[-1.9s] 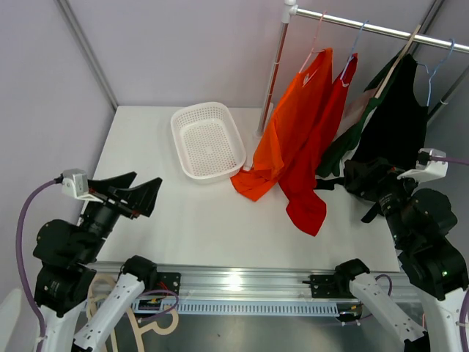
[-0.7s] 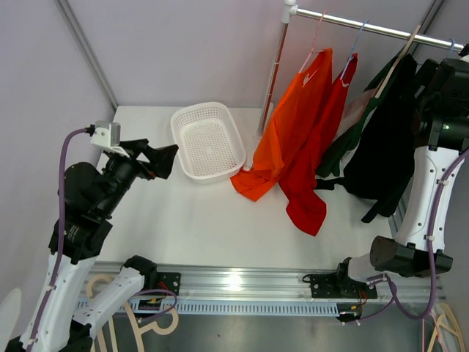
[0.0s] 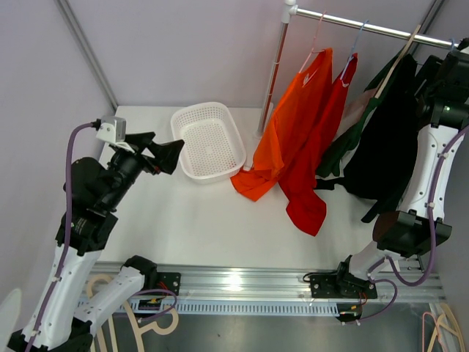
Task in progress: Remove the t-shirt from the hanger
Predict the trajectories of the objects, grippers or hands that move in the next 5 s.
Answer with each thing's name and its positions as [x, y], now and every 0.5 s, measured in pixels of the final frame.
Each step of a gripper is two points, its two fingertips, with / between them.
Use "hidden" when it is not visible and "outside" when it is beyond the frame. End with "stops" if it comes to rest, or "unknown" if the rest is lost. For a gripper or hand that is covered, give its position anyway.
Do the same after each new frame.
black t-shirt: [384, 139] [384, 139] [381, 137] [384, 132] [376, 158] [365, 169] [358, 172] [357, 169] [357, 170] [343, 189] [346, 184]
light blue wire hanger: [431, 81] [431, 81] [436, 81] [444, 81] [433, 117] [420, 131] [411, 137] [409, 134] [410, 137] [399, 145] [393, 143]
red t-shirt: [315, 150] [315, 150] [315, 150] [315, 150] [316, 148] [317, 142] [317, 138] [317, 136] [317, 136] [314, 138] [314, 138]
robot's left gripper: [156, 132]/[183, 139] [165, 131]/[191, 140] [167, 132]/[193, 141] [169, 132]/[194, 143] [209, 143]/[229, 170] [293, 187]/[306, 223] [318, 194]/[331, 229] [336, 206]/[342, 223] [331, 215]/[331, 215] [308, 234]/[308, 234] [325, 230]/[325, 230]
robot's right gripper: [421, 87]/[447, 98] [429, 79]/[436, 82] [430, 78]/[430, 78] [443, 72]/[443, 72] [430, 119]/[430, 119] [408, 133]/[408, 133] [402, 131]/[402, 131] [399, 129]/[399, 129] [407, 128]/[407, 128] [410, 124]/[410, 124] [396, 119]/[396, 119]

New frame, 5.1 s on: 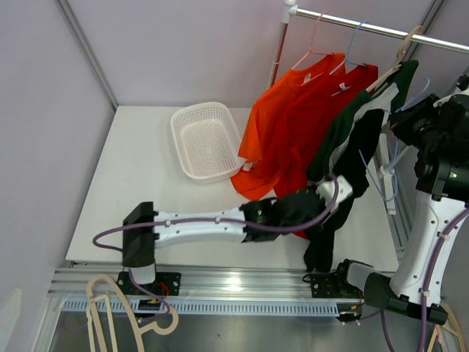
black t-shirt: [347, 182] [346, 177] [339, 180] [331, 180] [325, 187] [317, 198] [308, 188] [296, 168] [257, 139] [205, 113] [210, 109]
light blue wire hanger: [391, 142] [411, 147] [398, 142] [388, 163] [388, 166] [398, 151] [408, 139] [417, 130] [425, 113] [433, 101] [431, 97]
red t-shirt: [314, 138] [314, 138] [314, 138] [314, 141] [314, 140] [315, 138] [314, 139] [313, 142] [309, 141] [303, 136] [304, 136]
robot's left gripper: [336, 204]/[336, 204] [320, 198]/[320, 198] [316, 200]/[316, 200] [332, 161]/[332, 161] [312, 175]/[312, 175] [312, 181]/[312, 181] [308, 185]/[308, 185] [300, 160]/[300, 160] [224, 56]/[224, 56] outside outside
robot's right gripper: [393, 116]/[393, 116] [427, 114]/[427, 114] [407, 116]/[407, 116] [401, 133]/[401, 133] [393, 134]/[393, 134] [411, 125]/[411, 125] [449, 109]/[449, 109] [447, 107]/[447, 107] [439, 76]/[439, 76] [447, 70]/[447, 70] [444, 66]/[444, 66]

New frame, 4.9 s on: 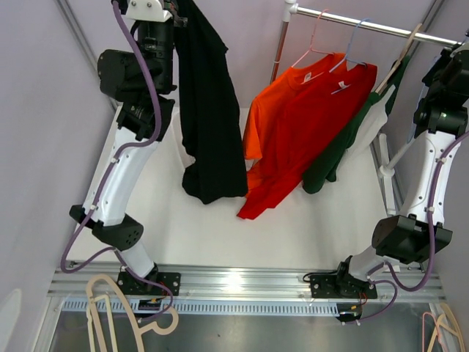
black t-shirt: [211, 109] [201, 114] [204, 117] [212, 152] [212, 159] stops
green and white t-shirt: [356, 129] [358, 128] [358, 128] [358, 128] [358, 128] [357, 128] [356, 130] [352, 132] [351, 132] [350, 132] [351, 150]
beige hanger: [392, 73] [391, 76] [391, 76] [391, 76] [391, 76] [391, 76] [391, 76] [390, 75] [389, 74] [388, 73] [395, 88]
robot's left gripper: outside outside outside [201, 91]/[201, 91] [203, 158]/[215, 154] [205, 133]/[229, 127] [192, 110]/[219, 104] [193, 113]/[219, 109] [193, 115]/[220, 112] [213, 120]/[239, 128] [266, 148]/[290, 178]
robot's right gripper: [445, 65]/[445, 65] [424, 79]/[445, 88] [432, 79]/[468, 96] [411, 63]/[443, 77] [381, 70]/[407, 83] [379, 66]/[402, 78] [383, 75]/[394, 81] [388, 76]/[390, 77] [387, 74]/[387, 74] [383, 69]/[383, 69] [396, 96]/[396, 96]

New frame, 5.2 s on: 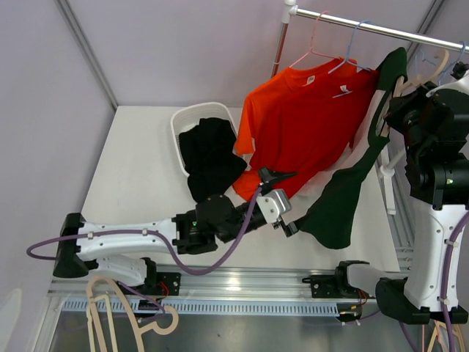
green and white t-shirt: [352, 161] [351, 157] [351, 152] [346, 155] [335, 168] [331, 178] [329, 171] [322, 160] [314, 165] [311, 175] [298, 174]
beige hanger: [400, 97] [396, 97] [394, 98] [389, 100] [377, 105] [373, 113] [374, 127] [374, 149] [370, 171] [374, 160] [384, 123]
red t-shirt: [309, 133] [305, 133] [304, 133] [303, 134] [300, 138] [299, 140] [301, 140] [304, 138] [307, 136] stops
robot's left gripper: [298, 173]/[317, 208] [332, 180]/[349, 215] [349, 173]/[357, 187] [346, 188]/[346, 188] [331, 204]/[331, 204] [333, 224]/[333, 224] [330, 180]/[330, 180] [314, 140]/[314, 140] [294, 140]/[294, 140] [286, 164]/[286, 164] [293, 144]/[293, 144]
robot's right gripper: [396, 100]/[396, 100] [390, 100]/[390, 100] [388, 105]/[388, 105] [385, 104]/[385, 104] [377, 93]/[377, 93] [376, 102]/[376, 102] [379, 106]/[379, 106] [372, 125]/[372, 125] [360, 155]/[360, 155] [393, 150]/[393, 150] [381, 108]/[381, 108]

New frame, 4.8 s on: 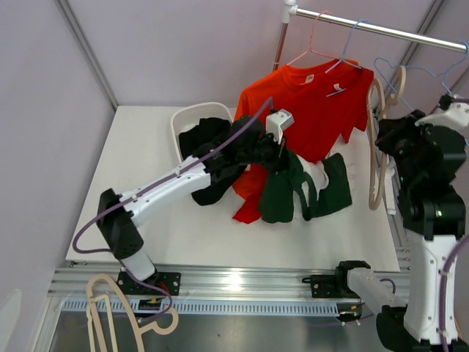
light blue wire hanger: [430, 97] [433, 97] [435, 97] [436, 99] [435, 99] [435, 99] [435, 98] [433, 97] [437, 97] stops
green and white t-shirt: [308, 185] [270, 161] [205, 176] [174, 127] [193, 114] [198, 136] [199, 154] stops
beige hanger: [382, 136] [387, 101] [388, 91] [394, 84] [394, 85] stops
robot's left gripper: [293, 163]/[293, 163] [275, 118]/[275, 118] [196, 88]/[196, 88] [153, 7]/[153, 7] [188, 32]/[188, 32] [205, 79]/[205, 79] [217, 148]/[217, 148] [218, 150]/[232, 144] [201, 129]/[222, 123] [204, 114]/[229, 116] [209, 114]/[235, 120]
robot's right gripper: [384, 121]/[384, 121] [397, 79]/[397, 79] [396, 71]/[396, 71] [405, 67]/[405, 67] [399, 73]/[399, 73] [398, 75]/[398, 75] [396, 77]/[402, 80] [399, 74]/[414, 84] [362, 71]/[376, 79] [338, 65]/[351, 73] [323, 61]/[337, 67]

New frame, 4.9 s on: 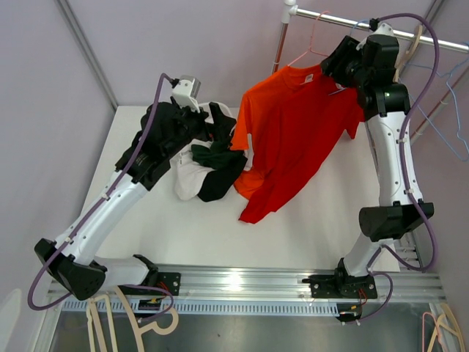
red t-shirt: [308, 136] [307, 136] [307, 138] [309, 139] [321, 140] [326, 143] [325, 144] [323, 155] [310, 175] [302, 186] [297, 184]
blue wire hanger: [339, 70] [339, 70] [341, 70] [348, 68] [365, 71] [368, 85] [366, 87] [361, 84] [354, 89] [353, 96] [364, 116]
robot's left gripper: [209, 114]/[235, 120] [209, 114]/[235, 120] [210, 114]/[235, 120] [233, 122]/[258, 139] [272, 138]/[293, 167] [308, 185]/[324, 219] [315, 166]/[330, 187] [320, 182]/[320, 182] [304, 213]/[304, 213] [300, 236]/[300, 236] [303, 190]/[303, 190]
robot's right gripper: [322, 64]/[335, 70] [332, 63]/[344, 68] [345, 67]/[345, 67] [345, 60]/[345, 60] [364, 67]/[364, 67] [360, 83]/[360, 83] [357, 83]/[357, 83] [357, 81]/[357, 81] [351, 80]/[351, 80] [356, 81]/[356, 81] [363, 92]/[363, 92]

